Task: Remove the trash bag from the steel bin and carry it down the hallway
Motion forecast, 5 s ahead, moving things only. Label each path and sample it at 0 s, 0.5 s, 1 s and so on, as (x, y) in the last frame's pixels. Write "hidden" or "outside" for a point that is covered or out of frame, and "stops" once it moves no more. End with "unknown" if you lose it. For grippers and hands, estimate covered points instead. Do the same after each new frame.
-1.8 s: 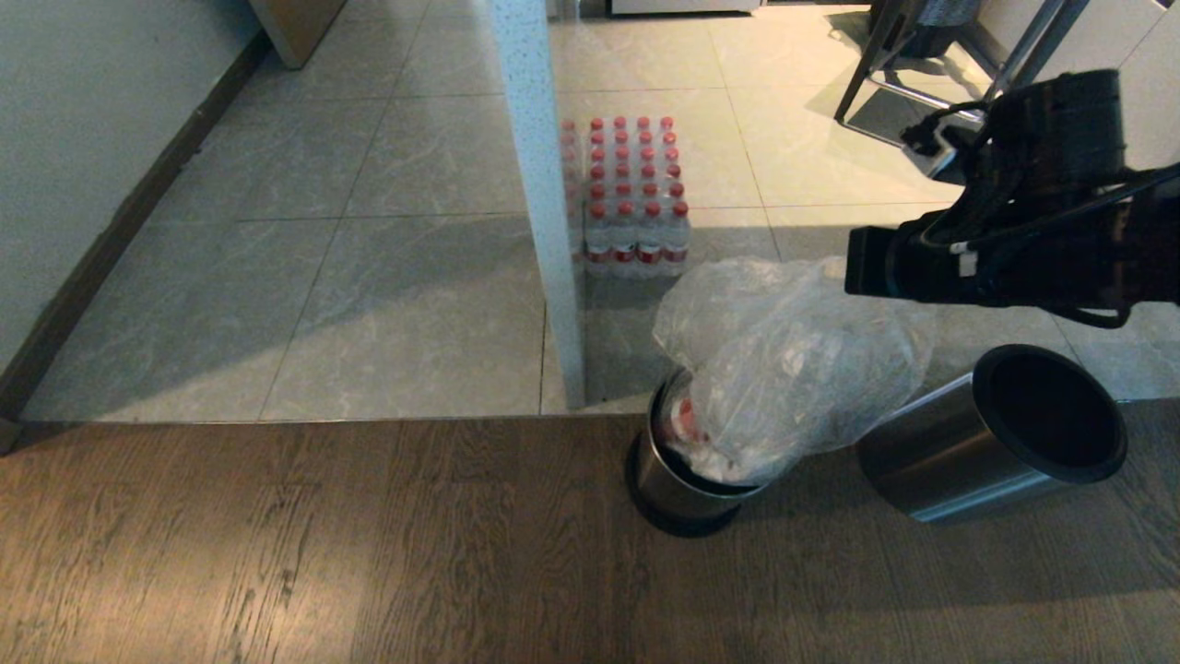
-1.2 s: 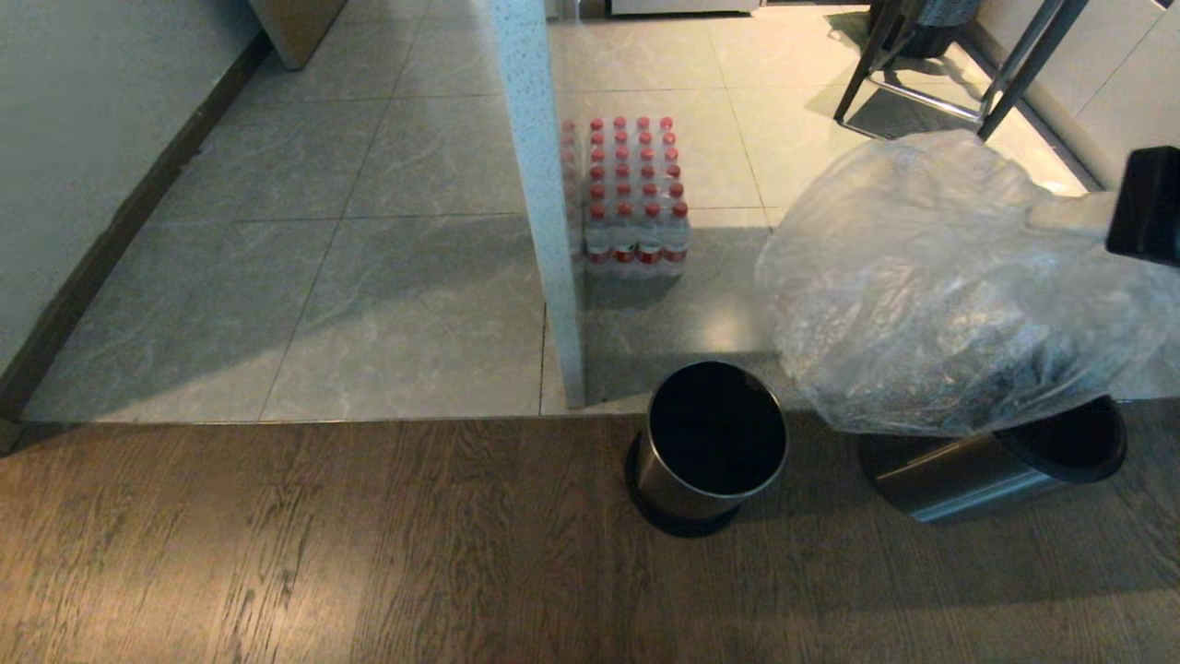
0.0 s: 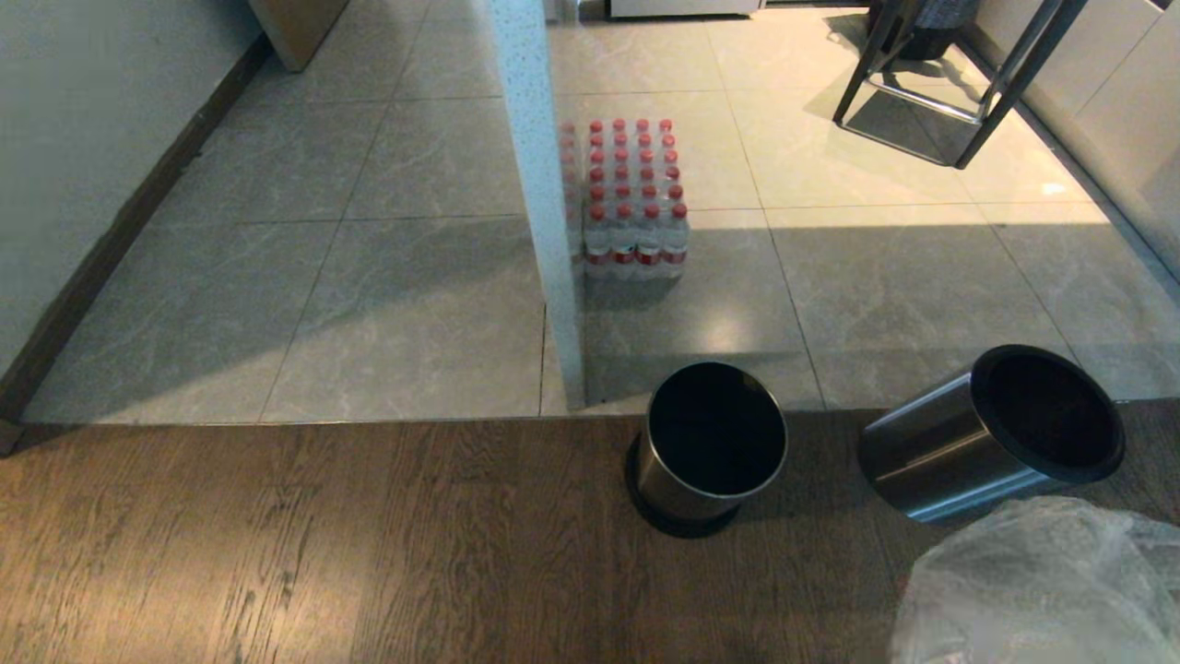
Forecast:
translucent plastic trash bag: (1042, 594) (1042, 592) (1042, 590) (1051, 594) (1060, 599) (1061, 603) (1056, 609) (1074, 616) (1077, 615) (1079, 614) (1047, 613)

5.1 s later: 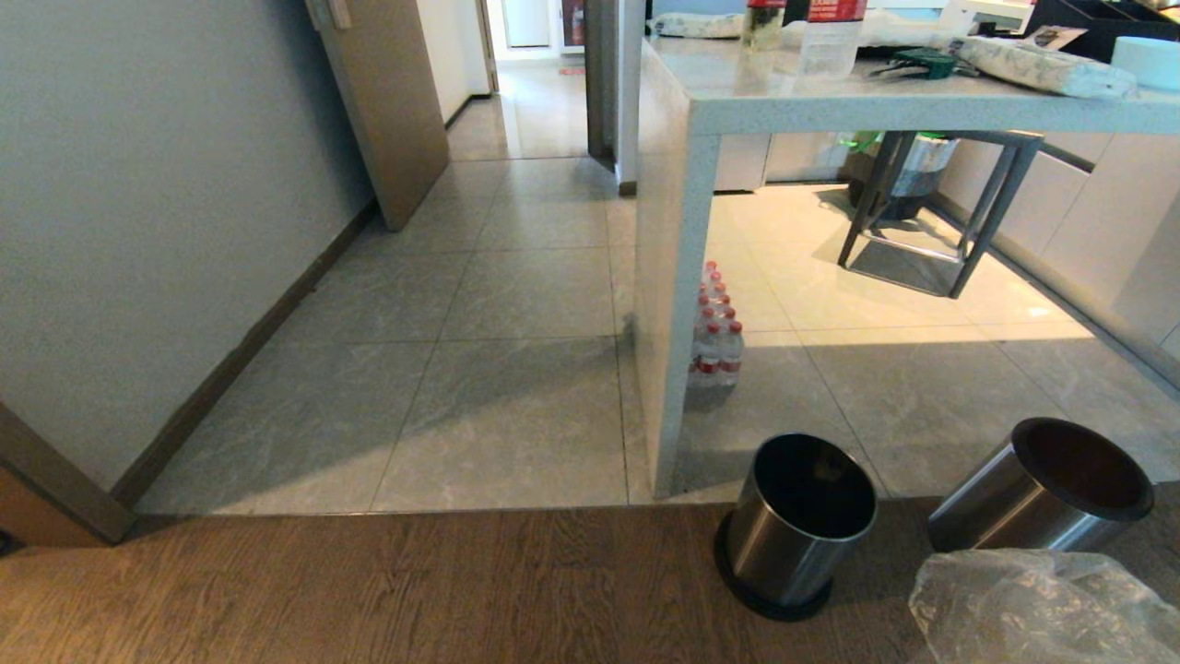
translucent plastic trash bag: (1042, 614) (1078, 614) (1066, 614) (1051, 614) (1043, 614) (1056, 614) (1064, 615) (1063, 615) (1062, 616) (1066, 624) (1070, 633)

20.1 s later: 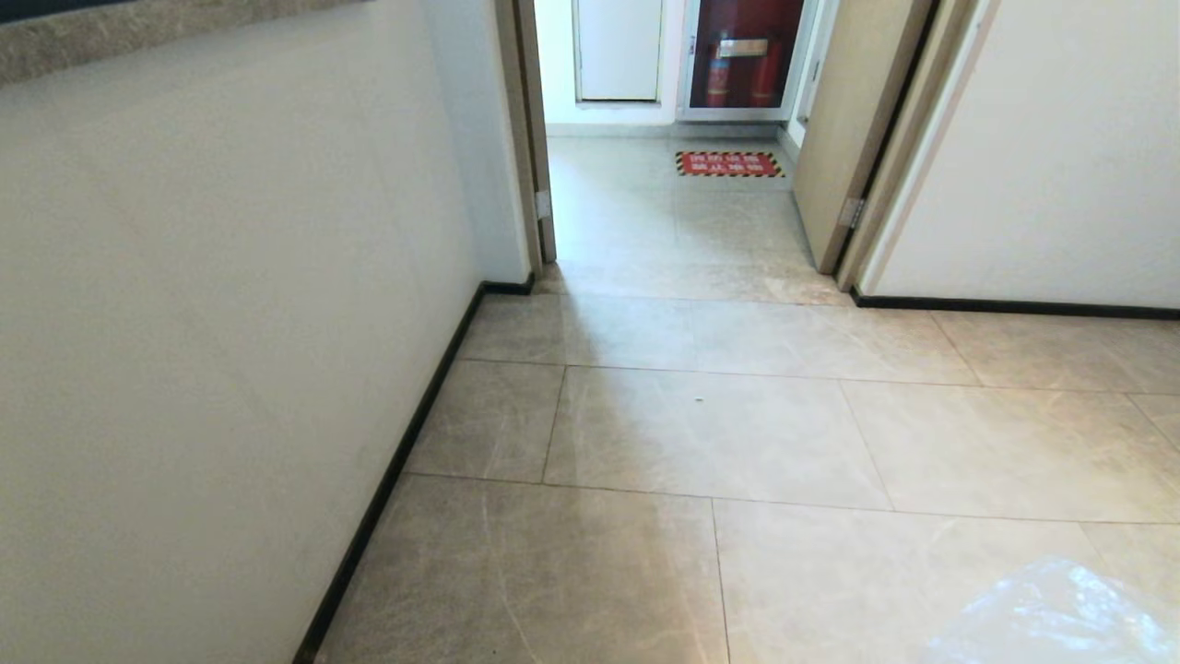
translucent plastic trash bag: (1055, 622) (1056, 621) (1045, 613) (1062, 620) (1042, 618) (1081, 624) (1058, 622) stops

